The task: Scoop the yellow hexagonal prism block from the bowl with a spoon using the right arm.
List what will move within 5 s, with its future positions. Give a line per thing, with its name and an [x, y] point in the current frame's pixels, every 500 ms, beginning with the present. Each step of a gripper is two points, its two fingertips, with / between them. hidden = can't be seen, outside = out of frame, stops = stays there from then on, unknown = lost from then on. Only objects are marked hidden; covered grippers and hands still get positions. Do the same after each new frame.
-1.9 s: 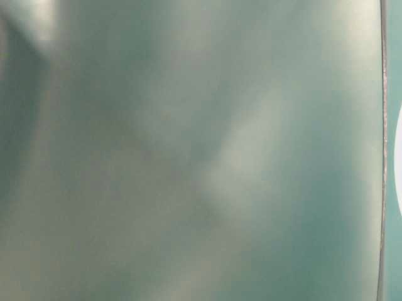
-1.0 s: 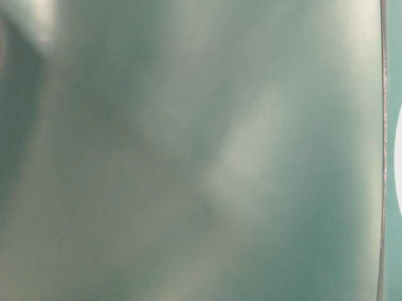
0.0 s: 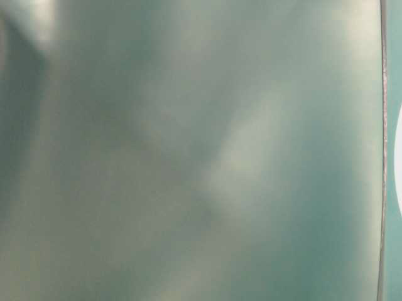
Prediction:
robot's right gripper: outside outside outside outside outside outside outside outside outside [350, 5]/[346, 19] [352, 50]/[351, 59]

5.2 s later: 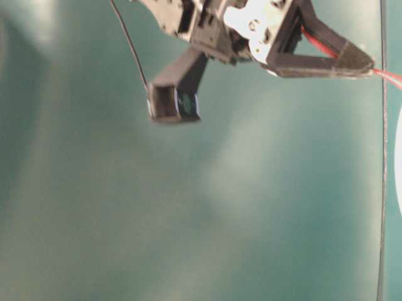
red plastic spoon: [387, 76] [396, 79] [399, 92] [400, 112] [400, 129] [399, 137] [397, 146] [392, 159] [377, 166] [349, 172] [302, 168]
yellow hexagonal prism block: hidden hidden hidden hidden hidden hidden hidden hidden hidden [369, 229] [317, 219]
robot's right gripper: [363, 66]/[362, 75] [379, 76]/[374, 83] [401, 93]/[393, 98] outside/[399, 121] outside/[397, 140] [401, 146]/[391, 146] [393, 157]/[382, 155] [387, 161]/[377, 159] [359, 161]/[352, 159] [322, 158]/[318, 155] [275, 149]/[275, 147]

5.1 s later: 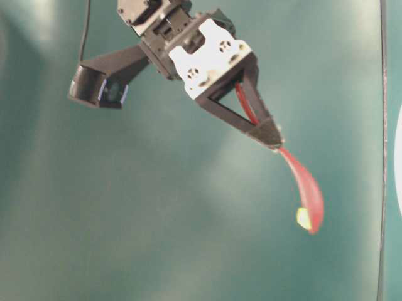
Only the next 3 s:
red plastic spoon: [293, 167] [261, 150] [239, 133] [216, 116] [202, 105] stops
yellow hexagonal prism block: [307, 218] [270, 201] [247, 180] [223, 160] [209, 147] stops
robot's right gripper: [269, 146]/[269, 144] [238, 128]/[241, 128] [203, 100]/[209, 103] [179, 75]/[187, 80] stops

